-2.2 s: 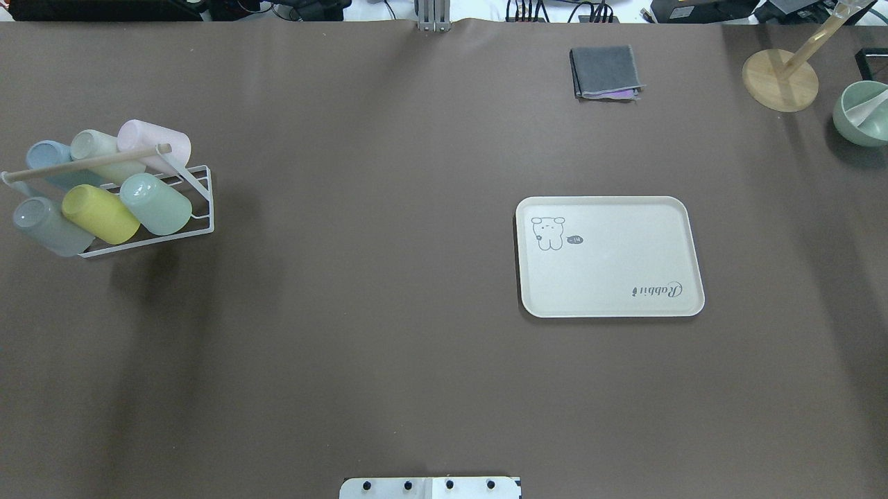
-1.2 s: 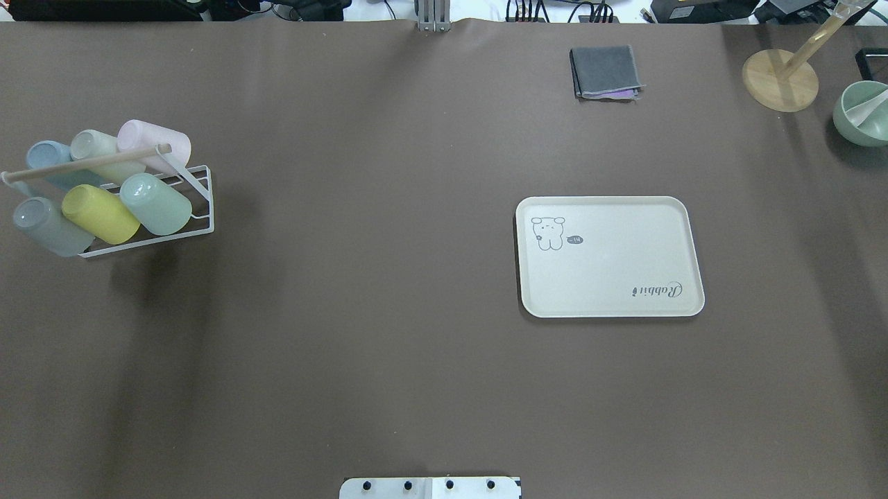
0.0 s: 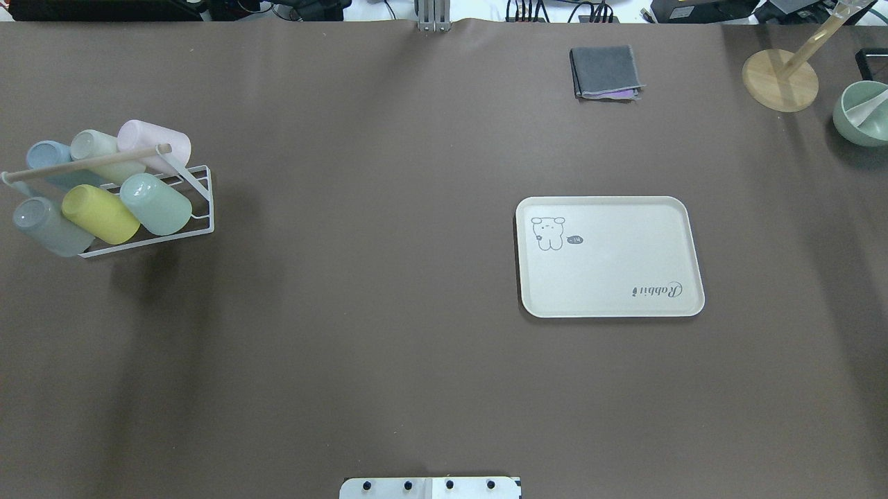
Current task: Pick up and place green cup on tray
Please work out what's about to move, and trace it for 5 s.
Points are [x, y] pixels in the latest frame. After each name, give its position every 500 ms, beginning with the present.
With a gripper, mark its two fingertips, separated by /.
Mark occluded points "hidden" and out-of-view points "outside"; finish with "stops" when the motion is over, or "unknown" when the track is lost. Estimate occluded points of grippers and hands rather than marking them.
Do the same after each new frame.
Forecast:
robot's left gripper: outside outside outside outside outside [25, 208]/[83, 251] [124, 232]/[163, 288] [169, 236]/[178, 297] [187, 238]/[168, 293] [188, 229]/[151, 274] [196, 217]/[153, 256]
robot's right gripper: outside outside outside outside outside [870, 226]/outside [794, 212]/[827, 214] [685, 224]/[719, 229] [660, 231]/[689, 233] [676, 223]/[703, 225] [668, 233]/[694, 235]

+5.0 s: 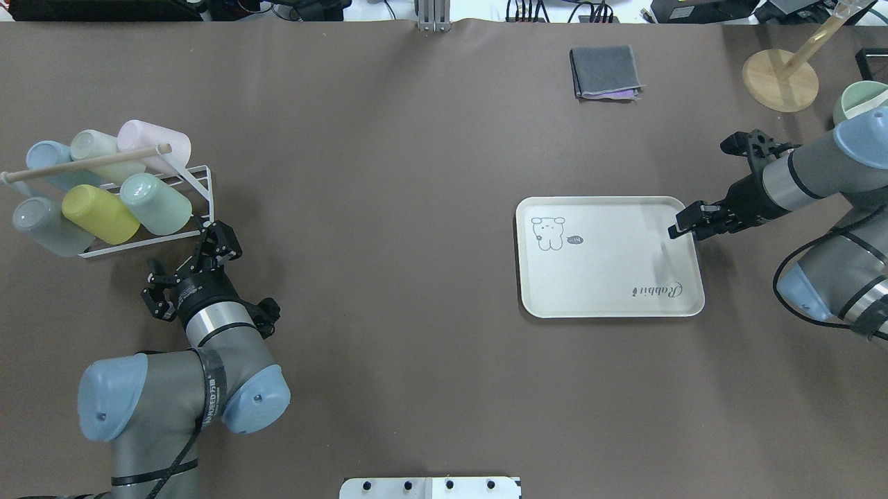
white tray: [609, 256] [605, 258] [598, 264] [555, 238] [487, 225] [423, 235] [406, 250] [411, 261] stops
robot's left gripper: [196, 218]/[153, 258] [200, 205]/[153, 240] [192, 196]/[144, 230] [196, 195]/[148, 228] [183, 183]/[135, 216] [174, 178]/[126, 211] [171, 176]/[124, 209] [165, 172]/[120, 205] [161, 172]/[122, 200] [163, 166]/[128, 190] [154, 164]/[118, 189]
robot's right gripper: [668, 233]/[695, 234] [671, 237]/[685, 238] [674, 237]/[675, 237] [634, 212]/[636, 212] [552, 202]/[554, 202] [495, 227]/[497, 227] [493, 237]/[495, 237] [498, 241]/[500, 241] [498, 241]/[508, 242] [521, 199]/[564, 207] [653, 153]/[695, 161]

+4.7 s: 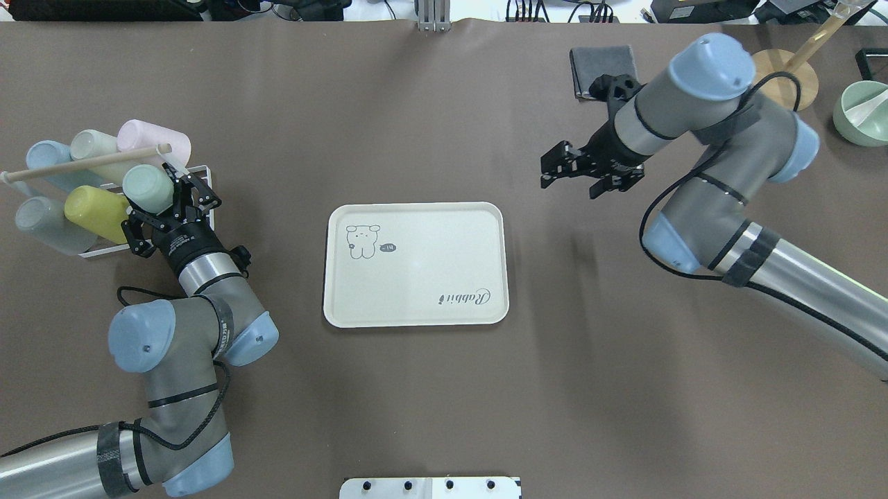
green cup: [153, 195] [140, 196] [135, 209] [137, 219] [120, 214] [93, 198] [114, 186] [176, 215] [231, 258] [287, 291] [355, 262]
pink cup: [154, 146] [155, 147] [160, 153] [168, 162] stops
robot's left gripper: [163, 165]/[128, 189] [149, 164]/[113, 189] [146, 178]/[109, 203] [147, 191]/[110, 215] [132, 186]/[94, 211] [106, 164]/[68, 194] [119, 149]/[98, 187] [185, 182]/[183, 222] [246, 244]/[264, 280] [275, 271]/[299, 305] [346, 237]/[372, 273]
robot's right gripper: [558, 177]/[602, 187] [715, 157]/[756, 162] [844, 193]/[887, 189] outside outside outside outside outside stops

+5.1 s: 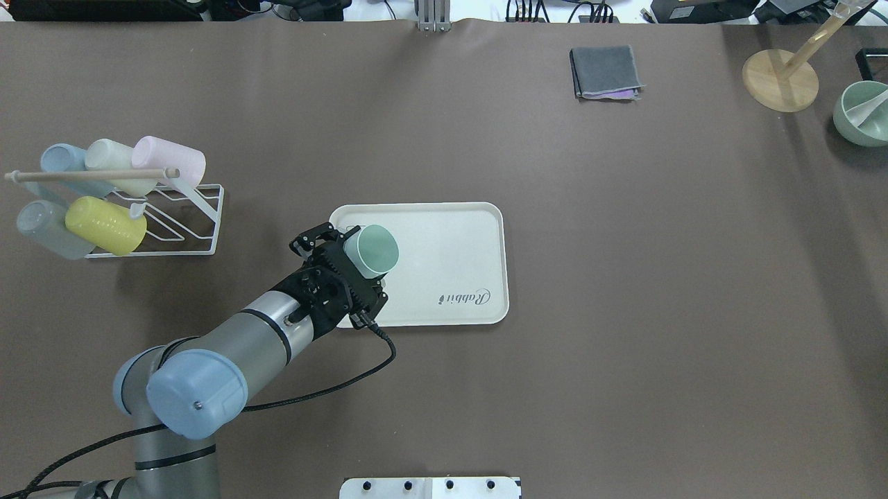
green cup: [369, 252] [420, 241] [453, 240] [450, 246] [447, 251] [440, 255] [433, 257] [428, 260] [426, 262] [420, 268] [415, 272]
robot's left gripper: [356, 231]/[383, 267] [409, 221]/[438, 254] [450, 225]/[480, 255] [452, 230]/[481, 258] [442, 236]/[470, 263] [439, 239]/[466, 265] [428, 243]/[455, 269] [426, 242]/[454, 269] [421, 238]/[457, 273] [419, 235]/[456, 270] [415, 233]/[453, 270]

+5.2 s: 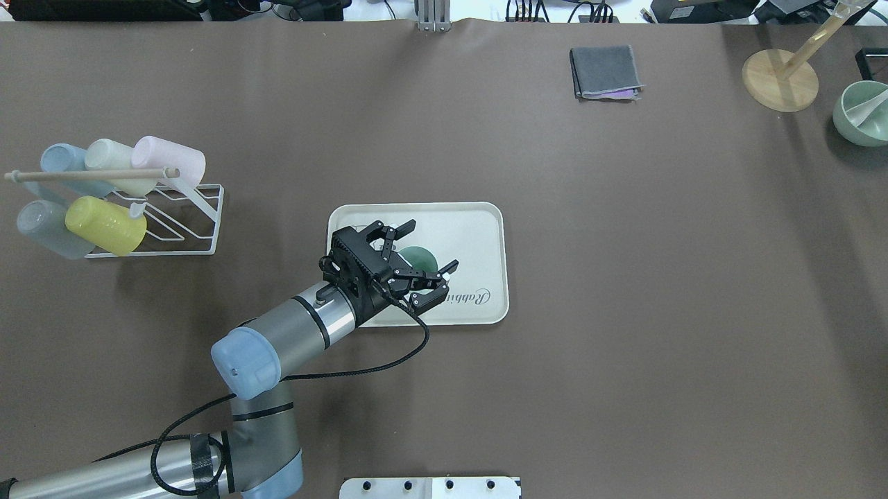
robot's left gripper: [417, 224]/[456, 261] [422, 176]/[464, 214] [433, 89]/[476, 129] [386, 33]/[426, 71] [300, 10]/[342, 39] [217, 75]/[261, 97] [117, 90]/[156, 119] outside/[26, 99] outside outside outside

